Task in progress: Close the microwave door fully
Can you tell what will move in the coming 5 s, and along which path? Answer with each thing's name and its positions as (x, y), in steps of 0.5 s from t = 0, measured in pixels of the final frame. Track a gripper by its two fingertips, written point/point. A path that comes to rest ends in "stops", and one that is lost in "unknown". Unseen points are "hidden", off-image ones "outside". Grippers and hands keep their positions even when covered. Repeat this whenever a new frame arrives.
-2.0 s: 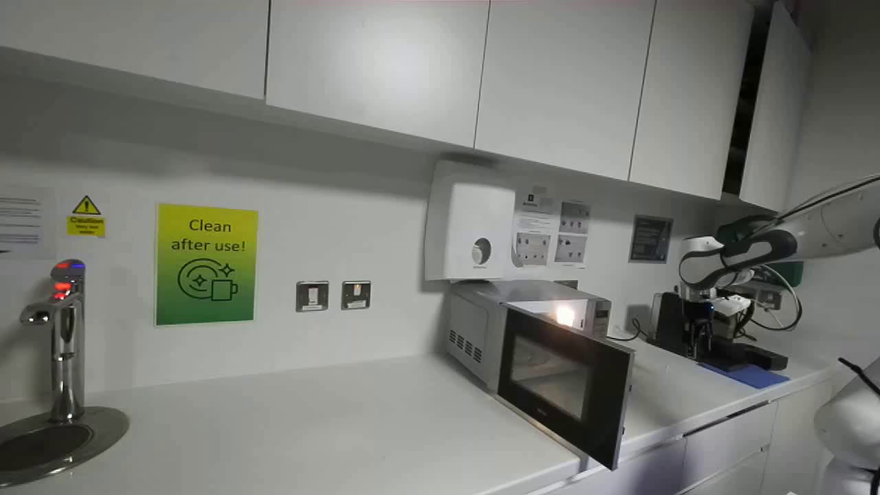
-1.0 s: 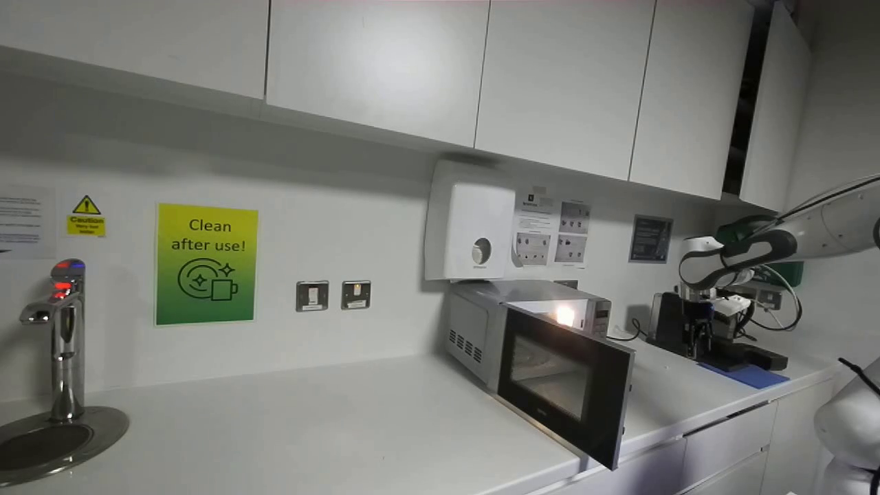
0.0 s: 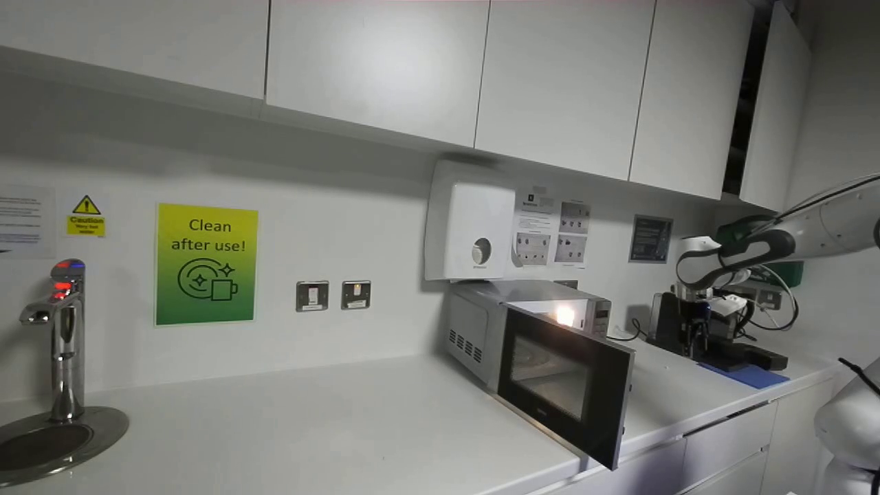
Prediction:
gripper: (702, 349)/(689, 357) (688, 343)/(676, 352) (675, 335)/(662, 342) (661, 328)/(644, 332) (647, 322)/(630, 326) (647, 318)/(630, 320) (639, 314)/(622, 313) (635, 317)/(619, 316) (635, 317)/(619, 316) (633, 319)/(617, 318) (619, 321)/(606, 322)

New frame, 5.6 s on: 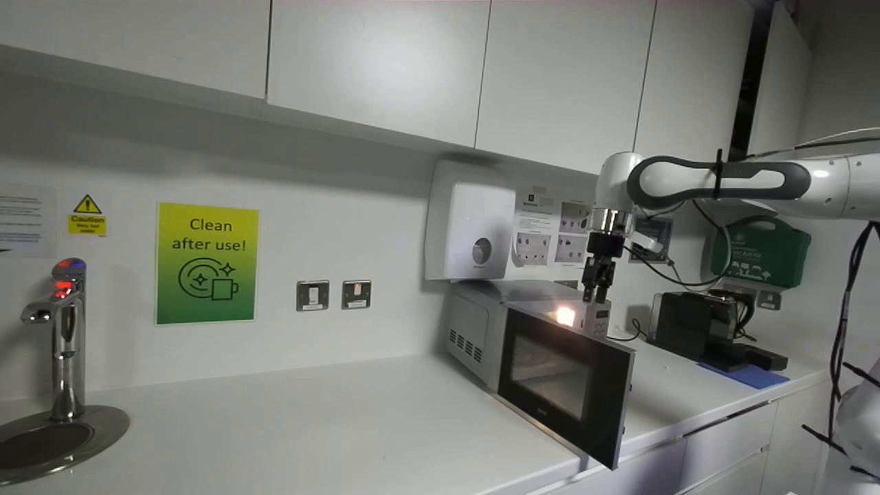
gripper: (599, 303)/(587, 305) (570, 310)/(561, 313) (546, 310)/(546, 317) (533, 311)/(550, 318) (536, 320)/(563, 328) (554, 327)/(589, 337) (571, 328)/(607, 339) stops

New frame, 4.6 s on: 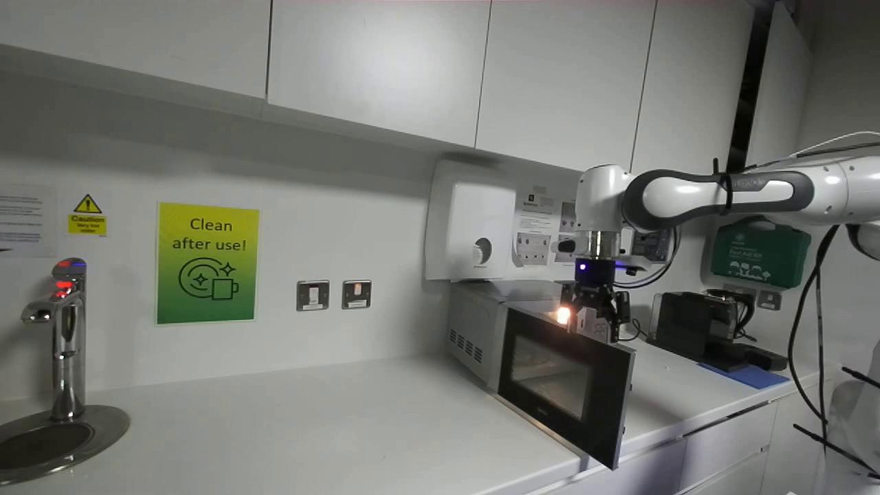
gripper: (572, 333)/(608, 344) (572, 333)/(608, 345) (570, 341)/(607, 354) (573, 350)/(611, 362) (575, 355)/(614, 367) (576, 358)/(616, 370) (577, 359)/(617, 371) (580, 358)/(620, 369) (587, 357)/(626, 369) (592, 357)/(631, 368) (596, 356)/(634, 368)

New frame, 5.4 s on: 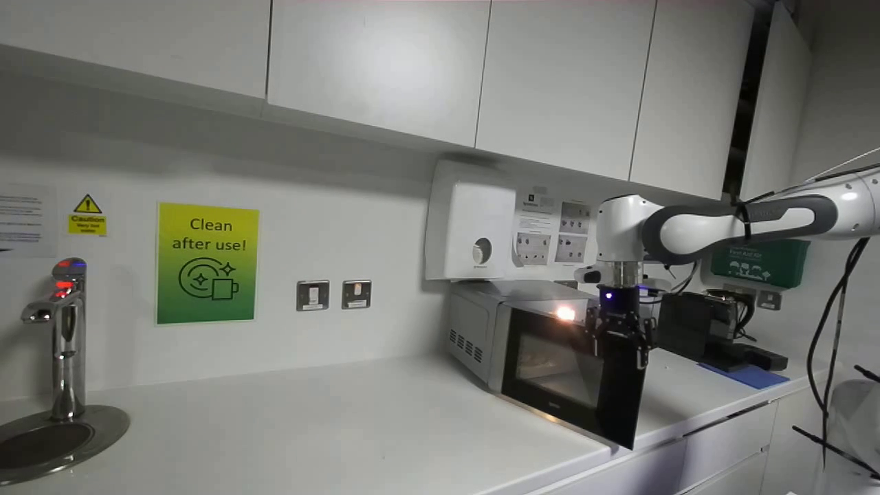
gripper: (600, 355)/(638, 367) (604, 352)/(641, 365) (610, 349)/(646, 363) (619, 350)/(654, 364) (627, 351)/(661, 366) (634, 349)/(666, 365) (640, 350)/(669, 367) (644, 352)/(672, 368) (647, 351)/(672, 367) stops

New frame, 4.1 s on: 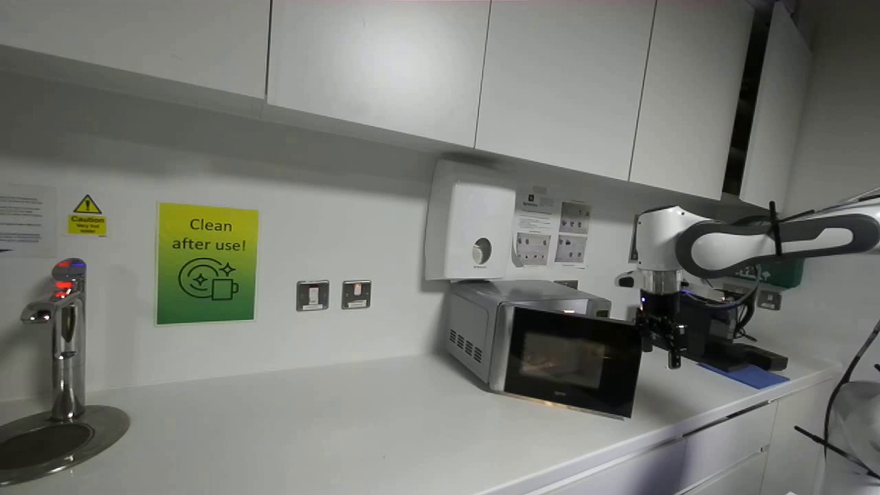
gripper: (647, 351)/(672, 367) (649, 350)/(672, 366) (651, 347)/(673, 363) (650, 343)/(672, 359) (649, 342)/(670, 358) (649, 341)/(670, 357) (653, 340)/(672, 355) (657, 340)/(671, 355) (660, 341)/(665, 356) (663, 338)/(659, 352) (667, 337)/(654, 349)

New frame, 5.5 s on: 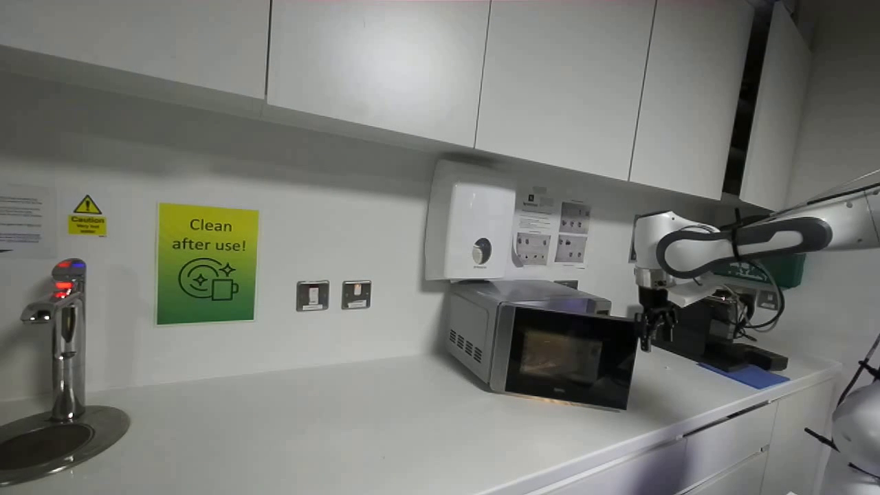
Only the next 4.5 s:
black microwave door: (568, 357) (566, 356) (564, 354) (562, 352) (559, 350) (558, 349) (555, 348) stops
gripper: (666, 340)/(646, 351) (666, 337)/(644, 346) (660, 330)/(637, 338) (650, 332)/(628, 340) (646, 328)/(624, 336) (646, 324)/(625, 333) (646, 328)/(624, 336) (638, 323)/(617, 332) (633, 323)/(612, 331) (629, 323)/(608, 330)

